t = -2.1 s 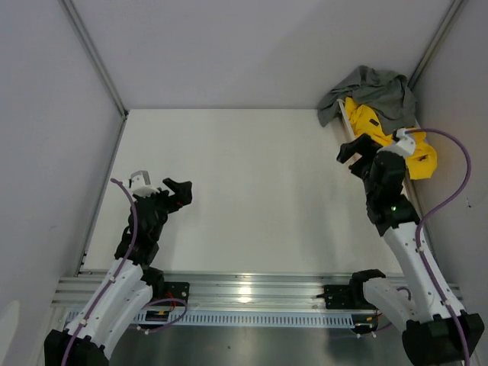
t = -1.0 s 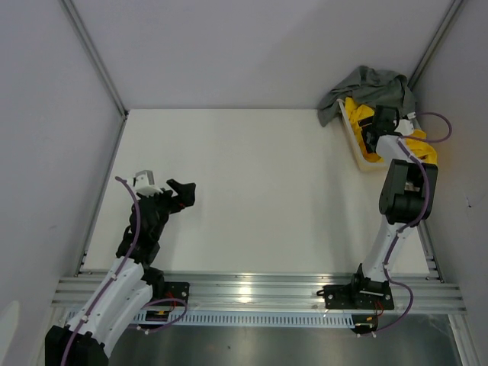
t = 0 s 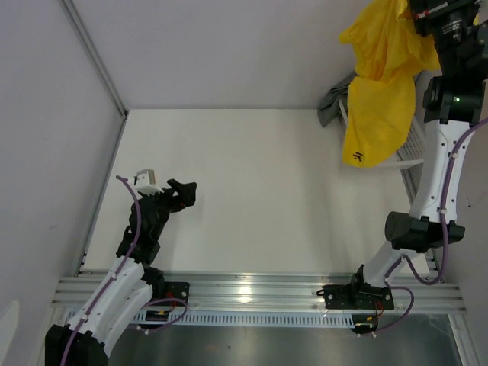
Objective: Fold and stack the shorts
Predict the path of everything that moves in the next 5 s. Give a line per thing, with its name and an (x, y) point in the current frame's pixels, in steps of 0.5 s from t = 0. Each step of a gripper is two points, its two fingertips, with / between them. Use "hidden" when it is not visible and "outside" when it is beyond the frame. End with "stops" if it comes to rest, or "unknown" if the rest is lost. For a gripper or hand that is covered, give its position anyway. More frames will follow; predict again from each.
yellow shorts: (384, 75) (291, 153) (262, 211) (262, 206) (262, 206) (262, 206) (265, 205) (274, 205) (276, 205) (278, 204) (268, 194)
robot's left gripper: (174, 188)/(194, 183) (170, 186)/(190, 181) (161, 184)/(180, 178) (184, 196)/(204, 191) (190, 201)/(210, 195) (195, 208)/(214, 200) (195, 208)/(214, 201) (196, 214)/(215, 208) (195, 227)/(215, 221) (203, 238)/(219, 233) (207, 213)/(207, 213)
robot's right gripper: outside (310, 60)/(310, 60) (287, 144)/(291, 148) (295, 156)/(306, 162) (267, 195)/(289, 193) (255, 223)/(274, 214) (323, 187)/(323, 187) (313, 197)/(342, 202) (306, 215)/(333, 223) (302, 214)/(329, 223) (301, 202)/(325, 212)

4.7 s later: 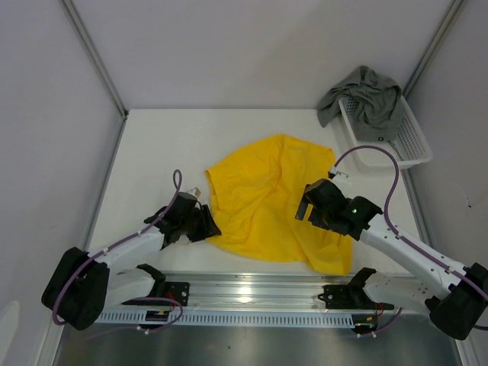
yellow shorts: (279, 204) (261, 190) (239, 178) stops
robot's left gripper: (211, 236)/(220, 233) (191, 198)/(191, 198) (168, 195)/(168, 195) (168, 194)/(168, 194) (168, 193)/(168, 193) (159, 192)/(159, 192) stops
robot's right gripper: (301, 213)/(327, 222) (299, 198)/(323, 208) (281, 211)/(302, 216) (275, 234)/(293, 237) (281, 243)/(281, 243) (280, 253)/(294, 255) (283, 235)/(295, 239) (274, 223)/(286, 226) (288, 217)/(288, 217) (309, 205)/(309, 205) (286, 215)/(303, 218)

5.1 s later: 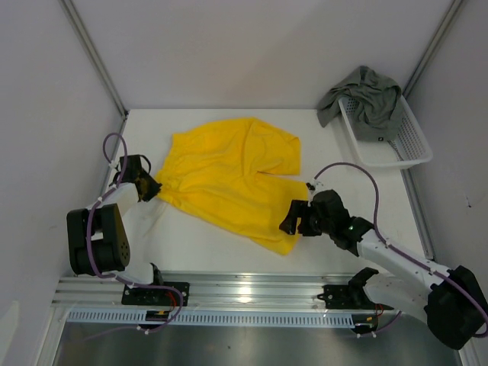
yellow shorts: (236, 178) (236, 177) (236, 177) (234, 168) (237, 168) (240, 169) (241, 167) (242, 163) (242, 161) (246, 156) (248, 154)
robot's left gripper: (158, 191)/(158, 191) (157, 192)/(162, 187) (155, 195)/(167, 182) (159, 201)/(171, 190) (161, 203)/(173, 192) (172, 203)/(179, 197) (179, 182)/(179, 182) (167, 157)/(167, 157) (166, 154)/(166, 154) (174, 159)/(174, 159) (175, 162)/(182, 147)
robot's right gripper: (281, 226)/(297, 226) (276, 250)/(292, 248) (280, 249)/(281, 248) (298, 212)/(298, 212) (305, 208)/(305, 208) (305, 206)/(305, 206) (306, 208)/(306, 208) (293, 230)/(293, 230) (293, 223)/(293, 223) (302, 205)/(302, 205) (301, 200)/(301, 200)

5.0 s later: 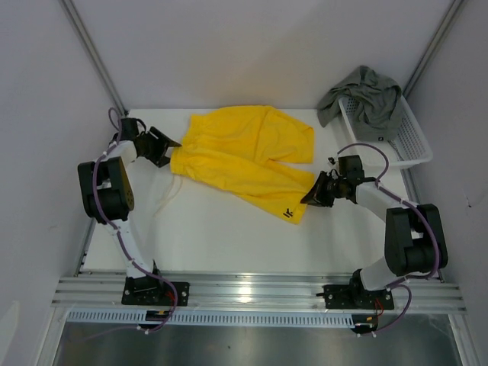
robot's left gripper: (175, 160)/(181, 146) (176, 173)/(185, 160) (158, 174)/(170, 160) (164, 196)/(172, 181) (173, 192)/(178, 181) (177, 189)/(181, 178) (178, 189)/(181, 179) (176, 185)/(179, 175) (177, 181)/(180, 172) (177, 171)/(181, 161) (182, 166)/(182, 166)
robot's right gripper: (301, 201)/(301, 201) (300, 194)/(300, 194) (300, 193)/(300, 193) (300, 192)/(300, 192) (301, 191)/(301, 191) (300, 191)/(300, 191) (300, 192)/(300, 192) (300, 192)/(300, 192) (300, 192)/(300, 192) (297, 200)/(297, 200) (297, 202)/(297, 202)

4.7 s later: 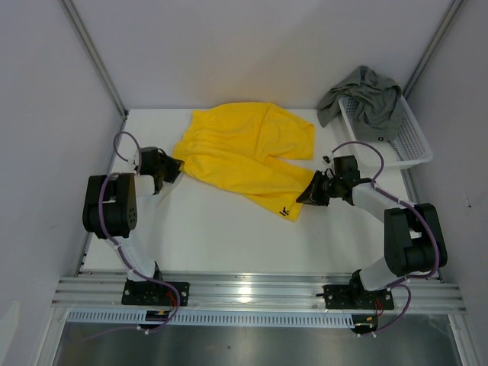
yellow shorts: (249, 152) (248, 151) (238, 152) (215, 161) (193, 170) (172, 180) (182, 209) (196, 226) (202, 218) (206, 199) (208, 181)
robot's left gripper: (180, 170)/(183, 162) (180, 166)/(180, 166) (157, 132)/(157, 132) (103, 106)/(103, 106) (61, 98)/(61, 98) (18, 128)/(18, 128) (6, 148)/(6, 148) (103, 156)/(103, 156) (132, 157)/(132, 157) (144, 119)/(144, 119) (142, 105)/(149, 83)
robot's right gripper: (297, 200)/(297, 200) (295, 204)/(295, 204) (290, 194)/(290, 194) (302, 188)/(302, 188) (334, 173)/(334, 173) (339, 174)/(339, 174) (361, 189)/(361, 189) (291, 187)/(291, 187) (282, 169)/(282, 169) (279, 123)/(279, 123) (283, 106)/(297, 117)

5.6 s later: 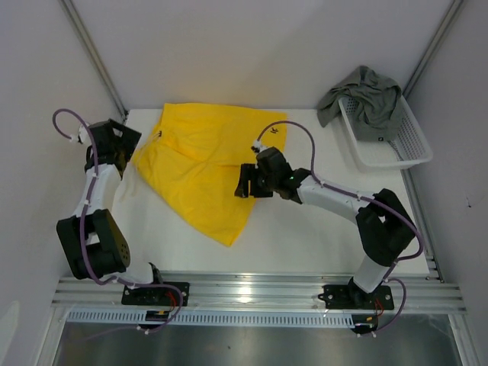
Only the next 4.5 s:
yellow shorts: (211, 159) (211, 159) (211, 159) (213, 161) (224, 167) stops
robot's left gripper: (127, 157)/(138, 135) (136, 183)/(146, 161) (135, 184)/(145, 163) (137, 188)/(146, 166) (149, 195)/(157, 173) (155, 197)/(162, 176) (151, 200)/(156, 178) (139, 186)/(141, 163) (142, 162)/(142, 162) (147, 139)/(147, 139)
robot's right gripper: (237, 193)/(251, 193) (228, 236)/(243, 232) (219, 237)/(230, 235) (230, 242)/(230, 242) (263, 241)/(263, 241) (273, 239)/(273, 239) (272, 240)/(272, 240) (271, 240)/(271, 240) stops

